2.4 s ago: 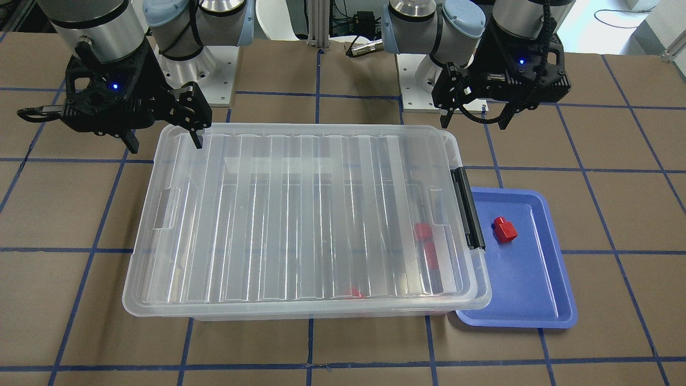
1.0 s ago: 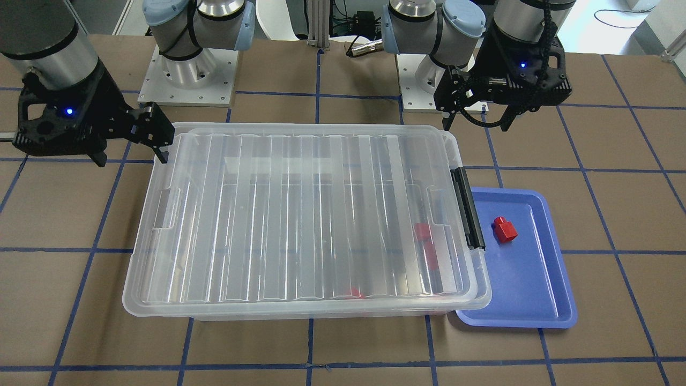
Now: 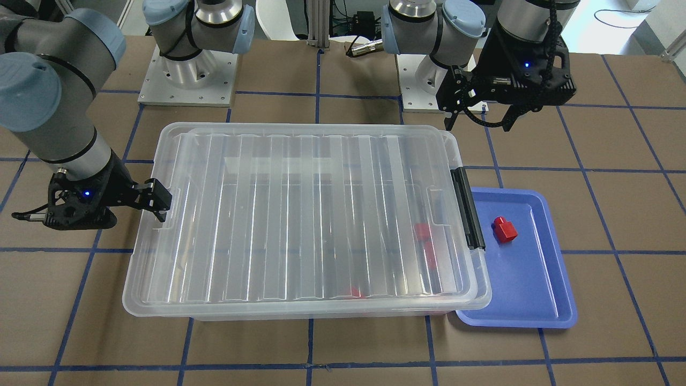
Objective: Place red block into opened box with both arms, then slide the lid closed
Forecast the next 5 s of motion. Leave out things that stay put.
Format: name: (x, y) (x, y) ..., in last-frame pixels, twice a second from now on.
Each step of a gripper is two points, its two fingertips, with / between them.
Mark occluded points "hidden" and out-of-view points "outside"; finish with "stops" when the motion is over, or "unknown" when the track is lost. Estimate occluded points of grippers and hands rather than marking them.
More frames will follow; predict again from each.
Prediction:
clear plastic lid: (303, 214) (287, 214) (270, 214) (245, 213) (218, 211) (197, 210) (191, 210) stops
red block: (505, 229) (505, 229) (505, 229) (505, 229) (505, 229) (505, 229) (505, 229) (504, 229) (504, 229) (514, 228) (529, 225)
robot's left gripper: (501, 129)/(449, 128) (503, 129)/(451, 128) (513, 131)/(461, 131) (541, 150)/(494, 151) (558, 181)/(527, 185) (555, 209)/(523, 214) (542, 219)/(513, 227) (525, 222)/(499, 231) (512, 226)/(492, 235) (511, 232)/(501, 236) (538, 223)/(527, 227)
robot's right gripper: (162, 217)/(114, 219) (143, 218)/(94, 221) (119, 218)/(70, 221) (98, 216)/(47, 218) (69, 212)/(17, 213) (38, 205)/outside (33, 202)/outside (32, 204)/outside (13, 187)/outside outside (44, 111)/outside

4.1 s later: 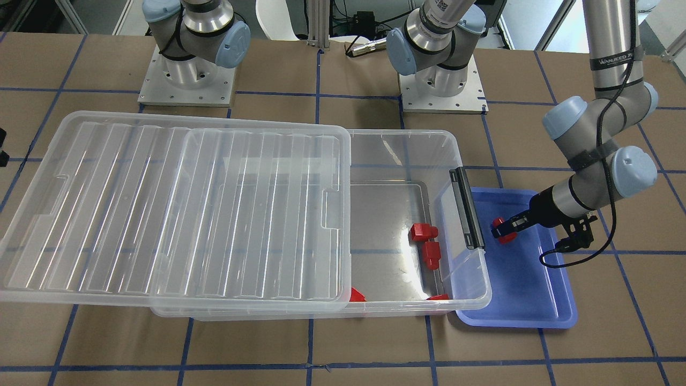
red block: (504, 229) (519, 227) (534, 225) (495, 224) (442, 225) (415, 228) (401, 245) (396, 252) stops
robot's left gripper: (510, 227)/(492, 235) (521, 233)/(511, 237) (536, 217)/(523, 220) (480, 204)/(463, 205) (429, 212)/(412, 212) (417, 226)/(401, 225) (419, 231)/(393, 231) (445, 231)/(402, 231) (484, 191)/(432, 189) (524, 147)/(469, 143) (520, 141)/(468, 140)
robot's right gripper: (5, 166)/outside (2, 110)/outside (77, 115)/(14, 112) (163, 136)/(102, 133) (167, 141)/(105, 137) (168, 144)/(107, 141) (168, 153)/(106, 151) stops

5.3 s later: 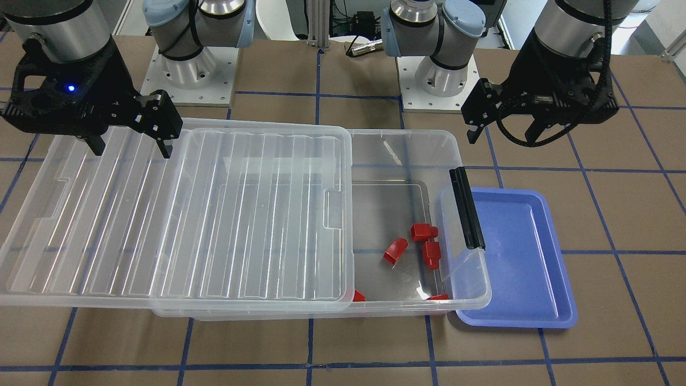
clear plastic lid: (189, 211) (189, 211) (189, 211) (191, 211) (202, 212) (214, 212) (259, 214) (282, 214) (293, 214) (304, 214) (309, 214)
robot's right gripper: (165, 155)/(102, 152) (63, 164)/outside outside (12, 190)/outside (33, 192)/outside (68, 198)/(19, 205) (112, 203)/(63, 211) (145, 208)/(97, 215) (141, 212)/(90, 218) (113, 173)/(54, 178) (119, 124)/(60, 125)

